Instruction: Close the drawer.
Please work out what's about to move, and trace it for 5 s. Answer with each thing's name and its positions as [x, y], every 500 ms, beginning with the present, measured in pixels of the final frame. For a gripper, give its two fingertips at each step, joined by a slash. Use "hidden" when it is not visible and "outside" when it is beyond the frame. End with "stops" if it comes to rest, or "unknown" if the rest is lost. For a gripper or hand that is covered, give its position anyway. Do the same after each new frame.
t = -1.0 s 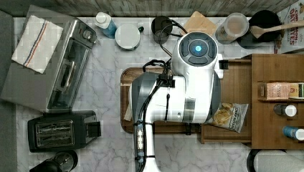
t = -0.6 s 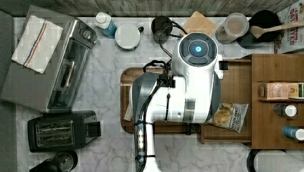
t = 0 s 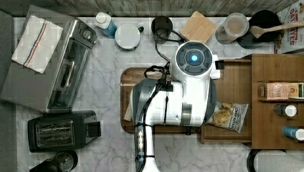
wooden drawer with black handle: [227, 100] [227, 100] [227, 100] [227, 100] [227, 100] [230, 100] [247, 100] [270, 100] [275, 100] stops
bag of potato chips: [226, 115] [226, 115] [226, 115] [226, 115] [226, 115] [229, 115] [244, 115] hidden hidden hidden hidden
gripper: [181, 82]/[177, 79] [181, 85]/[177, 84] [176, 88]/[173, 88] [176, 94]/[173, 94] [176, 97]/[173, 97] [187, 99]/[183, 100] [205, 99]/[201, 100] [229, 97]/[225, 97] [235, 98]/[231, 98] stops

